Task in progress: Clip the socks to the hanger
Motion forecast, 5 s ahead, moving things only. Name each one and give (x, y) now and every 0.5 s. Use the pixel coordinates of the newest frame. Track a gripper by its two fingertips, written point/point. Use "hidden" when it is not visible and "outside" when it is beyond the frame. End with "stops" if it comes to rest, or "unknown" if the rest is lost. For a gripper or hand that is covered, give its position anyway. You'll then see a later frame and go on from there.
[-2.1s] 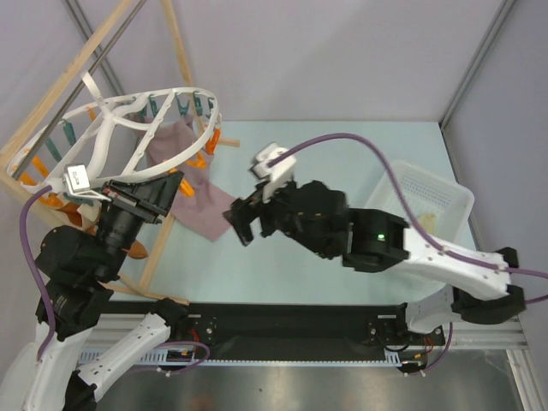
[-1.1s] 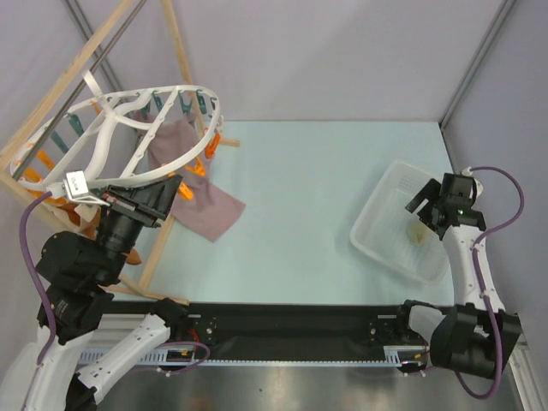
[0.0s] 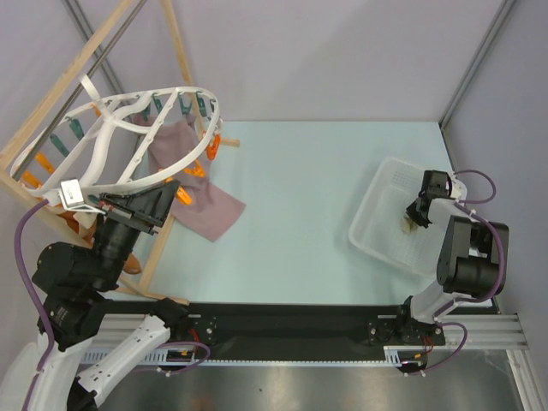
pale yellow sock: (412, 223) (413, 205) (399, 221) (400, 219) (400, 216) (403, 209) (391, 200) (319, 218) (244, 241) (226, 236) (219, 237)
white round clip hanger: (117, 141) (117, 141) (117, 141) (117, 141) (117, 142) (117, 143) (117, 144) (126, 144) (138, 144) (145, 145) (146, 145)
orange clip: (180, 192) (180, 192) (181, 193) (181, 193) (181, 194) (181, 197) (181, 200) (185, 203) (190, 205) (193, 206) (194, 206)
wooden rack: (118, 147) (118, 147) (118, 147) (118, 147) (118, 147) (118, 147) (118, 147) (122, 147) (129, 147) (140, 147) (143, 147)
robot's left gripper: (176, 179)/(179, 178) (176, 179)/(179, 179) (177, 180)/(180, 180) (177, 180)/(180, 180) (178, 181)/(181, 180) (179, 183)/(182, 183) (177, 187)/(180, 186) (181, 188)/(183, 188) (188, 190)/(190, 191) (194, 192)/(196, 194) (193, 190)/(195, 193)
robot's right gripper: (413, 216)/(415, 217) (415, 194)/(415, 194) (393, 211)/(413, 220) (398, 205)/(409, 215) (402, 208)/(412, 217) (409, 210)/(409, 210) (400, 189)/(400, 189) (332, 209)/(332, 209) (245, 233)/(245, 233) (229, 219)/(229, 219) (220, 226)/(220, 226)

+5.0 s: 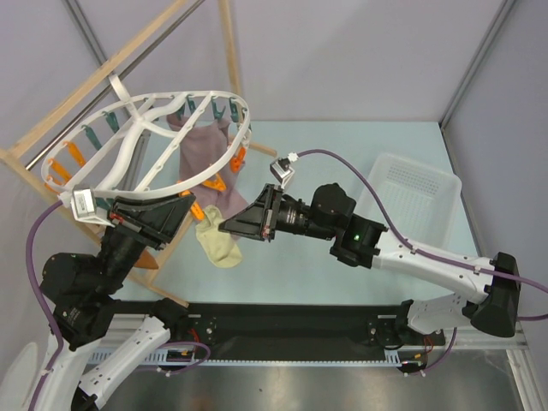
pale yellow sock: (218, 237) (216, 238) (218, 237) (216, 236) (212, 232) (214, 229) (211, 229) (207, 227) (205, 228) (202, 227) (200, 224)
robot's left gripper: (193, 190)/(195, 193) (193, 190)/(195, 192) (193, 190)/(195, 193) (190, 190)/(192, 191) (188, 188)/(190, 189) (183, 187)/(185, 188) (184, 186)/(186, 187) (185, 186)/(187, 187) (187, 186)/(188, 187) (186, 186)/(188, 187) (182, 188)/(184, 188)
robot's right gripper: (220, 227)/(220, 227) (218, 226)/(218, 226) (221, 226)/(221, 226) (219, 224)/(219, 224) (215, 219)/(215, 219) (216, 219)/(216, 219) (212, 217)/(212, 217) (209, 216)/(209, 216) (207, 217)/(207, 217) (203, 214)/(203, 214) (199, 212)/(199, 212)

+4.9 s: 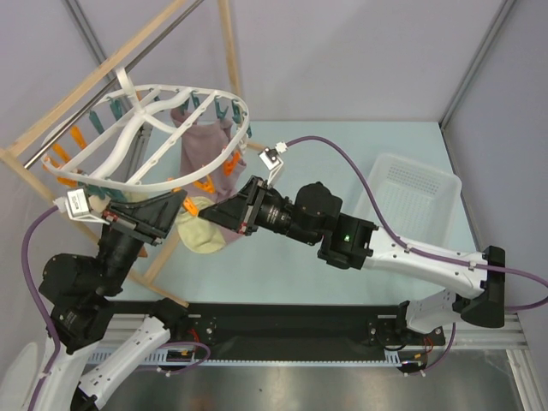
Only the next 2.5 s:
pale yellow sock: (200, 226) (198, 220) (195, 216) (193, 213) (196, 215) (192, 216)
robot's left gripper: (184, 187)/(185, 188) (173, 191)/(179, 192) (163, 204)/(170, 209) (164, 224)/(173, 239) (232, 244)/(244, 249) (244, 243)/(243, 253)
robot's right gripper: (200, 212)/(200, 212) (197, 206)/(197, 206) (195, 203)/(198, 203) (225, 224)/(249, 221) (311, 251)/(335, 245) (331, 244)/(344, 240)

